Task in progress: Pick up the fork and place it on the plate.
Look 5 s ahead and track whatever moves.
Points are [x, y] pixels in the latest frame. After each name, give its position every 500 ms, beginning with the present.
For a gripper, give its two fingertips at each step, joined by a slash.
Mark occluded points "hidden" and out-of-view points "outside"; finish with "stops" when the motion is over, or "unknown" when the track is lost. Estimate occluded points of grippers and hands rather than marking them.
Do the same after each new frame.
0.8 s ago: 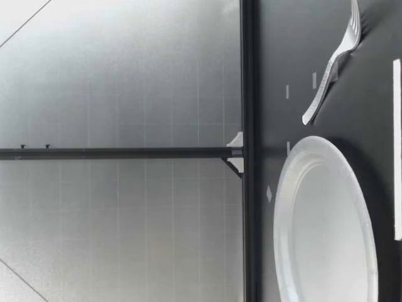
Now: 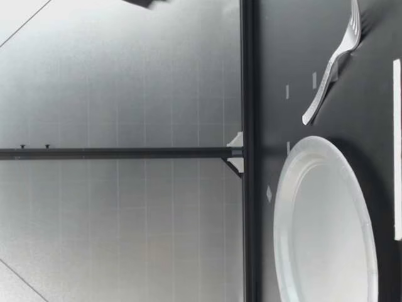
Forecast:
silver fork: [336, 57] [336, 57] [336, 57] [336, 57] [335, 60] [284, 70] [236, 72] [124, 67] [50, 83] [54, 112] [58, 142]
white paper plate: [326, 255] [326, 255] [326, 255] [326, 255] [326, 255] [311, 263] [314, 283] [327, 291] stops
left gripper: outside outside outside outside outside outside outside [100, 245]/[0, 253] [85, 228]/[0, 237] [60, 200]/[0, 210] [35, 171]/[0, 183]
right gripper: outside outside outside [334, 66]/[329, 48] [340, 71]/[335, 56] [287, 81]/[284, 74] [238, 81]/[236, 74] [129, 70]/[122, 72] [58, 84]/[47, 90] [66, 111]/[53, 116] [73, 137]/[58, 141]

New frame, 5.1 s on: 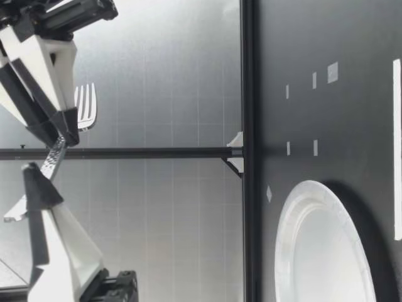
silver fork: [59, 148] [60, 153] [62, 158] [75, 173] [135, 227] [196, 281] hidden hidden [333, 301] hidden hidden
left gripper: [30, 165]/[0, 177] [27, 169]/[0, 180] [24, 172]/[0, 183] [22, 175]/[0, 186] outside outside outside outside outside outside outside
right gripper: [75, 143]/[59, 147] [94, 140]/[64, 151] [113, 137]/[69, 155] [127, 130]/[73, 154] [120, 109]/[71, 129] [113, 89]/[70, 105] [129, 87]/[88, 102] [161, 99]/[121, 114] stops

